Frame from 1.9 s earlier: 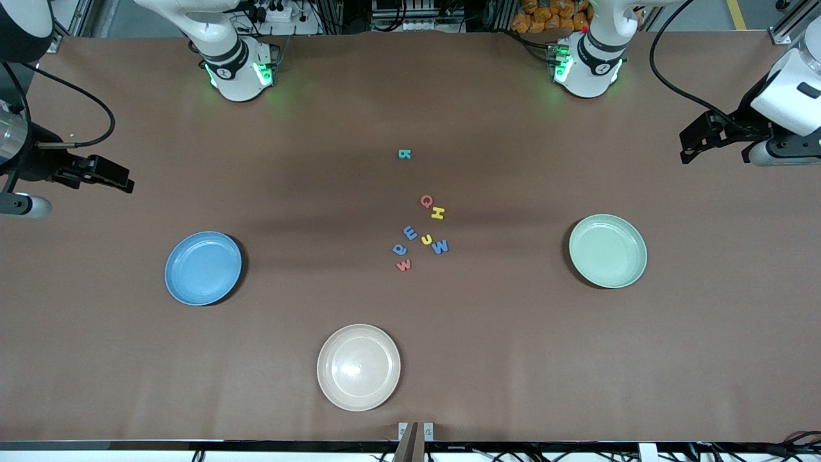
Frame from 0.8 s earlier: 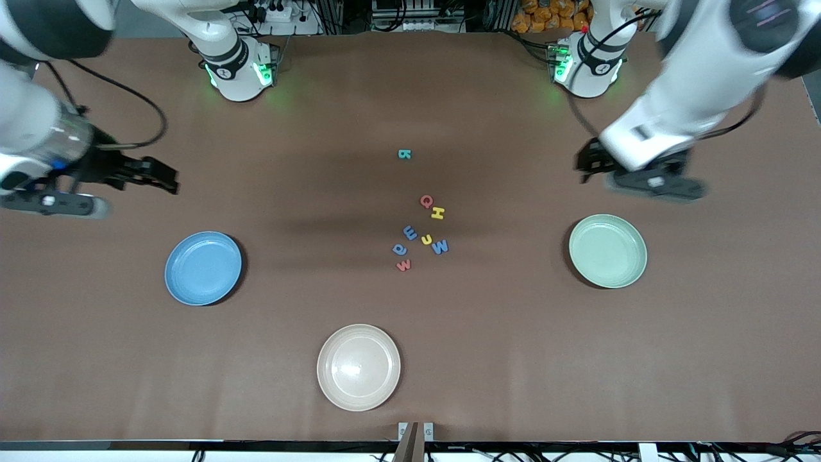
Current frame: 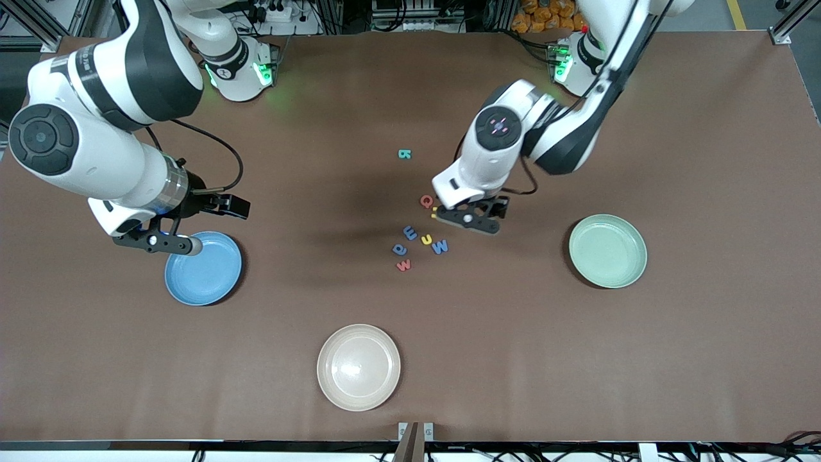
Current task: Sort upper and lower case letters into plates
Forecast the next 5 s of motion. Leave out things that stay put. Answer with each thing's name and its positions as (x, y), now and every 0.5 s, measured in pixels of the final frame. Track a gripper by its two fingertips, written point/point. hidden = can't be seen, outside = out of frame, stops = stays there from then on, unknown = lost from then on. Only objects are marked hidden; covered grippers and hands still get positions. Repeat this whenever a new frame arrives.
robot's left gripper: (449, 207)/(485, 217) (428, 212)/(460, 219) (429, 212)/(460, 207) (426, 219)/(445, 200) (438, 226)/(447, 207) (440, 227)/(448, 210) (439, 227)/(446, 211) (435, 226)/(442, 210) (435, 224)/(441, 211) stops

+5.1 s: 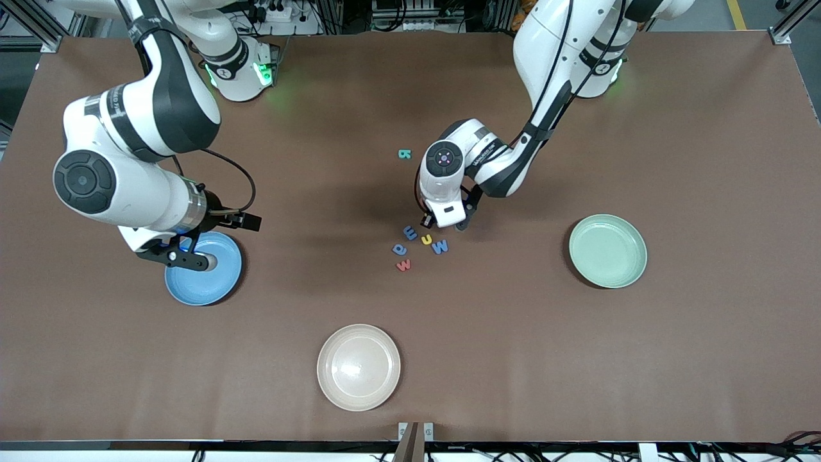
robot's left gripper: (431, 219)/(436, 209) (429, 218)/(435, 209) (454, 228)/(463, 220) (550, 246)/(563, 243) (608, 248)/(621, 247) (605, 254)/(639, 254) (579, 245)/(621, 251) (546, 230)/(587, 238) (515, 228)/(554, 237) stops
robot's right gripper: (214, 216)/(255, 224) (214, 216)/(255, 224) (215, 216)/(256, 224) (258, 217)/(297, 227) (323, 223)/(359, 231) (354, 229)/(388, 238) (366, 235)/(395, 250) (383, 236)/(409, 255) (386, 235)/(412, 254) stops

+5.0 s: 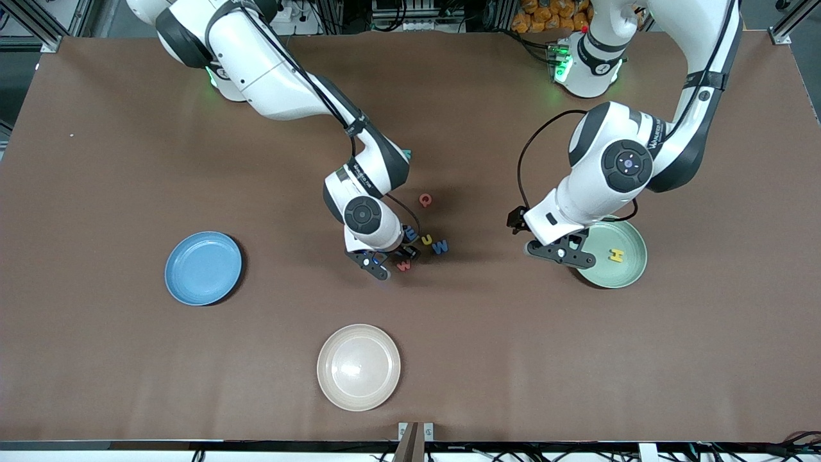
robot's left gripper: (516, 231)/(554, 241) (515, 232)/(554, 241) (512, 232)/(551, 241) (508, 232)/(546, 241) (508, 232)/(546, 241) (508, 233)/(546, 242) (505, 232)/(543, 241) (492, 232)/(530, 240) (471, 238)/(508, 242) (434, 236)/(467, 233) (426, 241)/(458, 238)
robot's right gripper: (390, 238)/(411, 253) (392, 240)/(410, 252) (392, 240)/(410, 252) (393, 241)/(409, 252) (393, 243)/(409, 253) (393, 244)/(409, 253) (396, 246)/(407, 253) (388, 252)/(398, 259) (334, 259)/(345, 267) (234, 273)/(245, 281) (200, 268)/(211, 276)

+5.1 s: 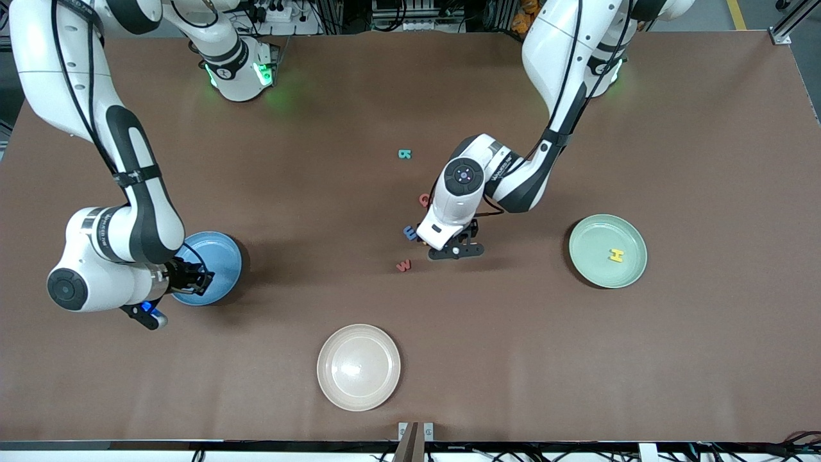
robot's left gripper: (427, 242)/(458, 239) (431, 249)/(454, 246) (431, 253)/(454, 250) (427, 253)/(449, 250) (430, 254)/(448, 251) (432, 255)/(444, 253) (458, 269)/(471, 268) (539, 268)/(553, 269) (595, 250)/(609, 251) (593, 248)/(618, 249) (574, 253)/(612, 260)
robot's right gripper: (200, 268)/(210, 275) (199, 264)/(210, 271) (193, 259)/(215, 274) (191, 257)/(219, 274) (207, 258)/(236, 273) (239, 260)/(267, 281) (279, 260)/(304, 285) (336, 264)/(356, 292) (390, 254)/(410, 281) stops

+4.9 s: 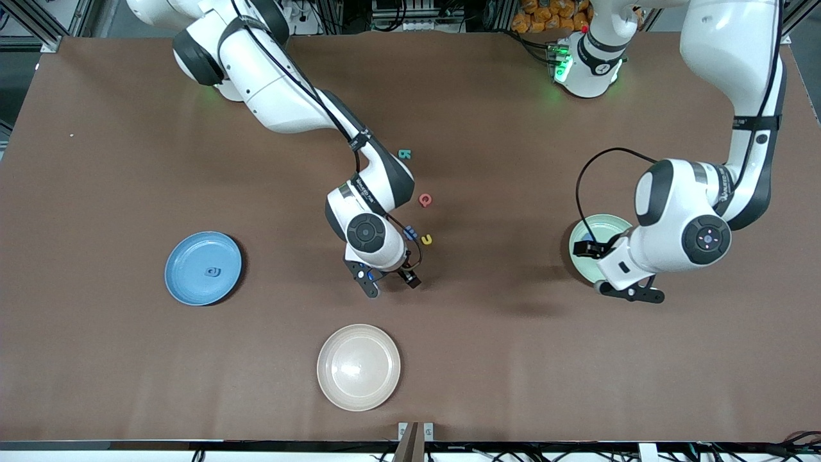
red letter w: hidden hidden hidden hidden hidden hidden (285, 274) (219, 276) (204, 274) (200, 271) (198, 269)
robot's left gripper: (579, 254)/(616, 259) (570, 245)/(611, 254) (556, 237)/(598, 247) (552, 236)/(594, 245) (549, 231)/(591, 239) (543, 226)/(584, 235) (502, 214)/(542, 223) (435, 204)/(471, 209) (419, 201)/(450, 206) (417, 196)/(448, 201) (416, 196)/(443, 201)
robot's right gripper: (393, 252)/(412, 278) (396, 254)/(412, 275) (400, 258)/(410, 273) (403, 261)/(409, 269) (397, 259)/(403, 267) (362, 267)/(369, 274) (283, 272)/(291, 279) (211, 273)/(219, 280) (195, 274)/(202, 280) (196, 265)/(204, 270) (193, 262)/(207, 271)

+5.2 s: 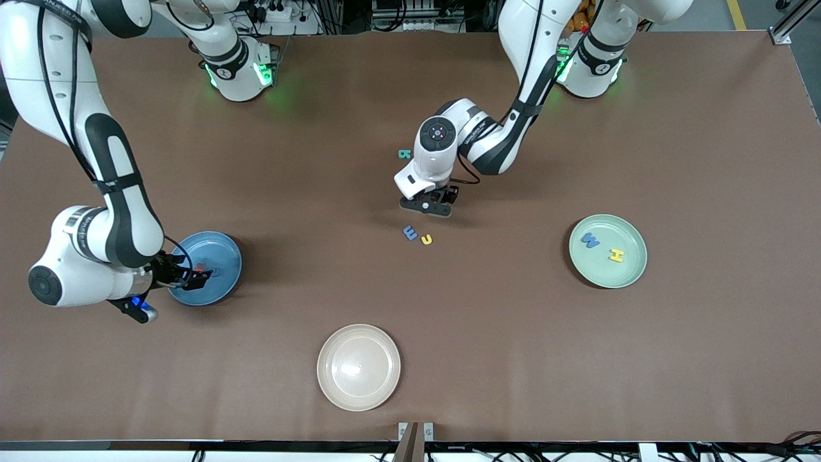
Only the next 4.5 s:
robot's left gripper: (415, 198)/(440, 203) (418, 200)/(434, 204) (419, 210)/(431, 212) (474, 239)/(488, 240) (545, 247)/(560, 250) (602, 248)/(617, 252) (610, 245)/(626, 248) (592, 247)/(629, 257) (563, 232)/(604, 243) (550, 225)/(592, 237)
robot's right gripper: (184, 259)/(207, 274) (179, 258)/(206, 274) (173, 258)/(201, 275) (169, 258)/(198, 275) (153, 262)/(183, 279) (174, 262)/(206, 277) (232, 262)/(263, 280) (313, 247)/(339, 269) (363, 225)/(385, 250) (389, 212)/(411, 235)

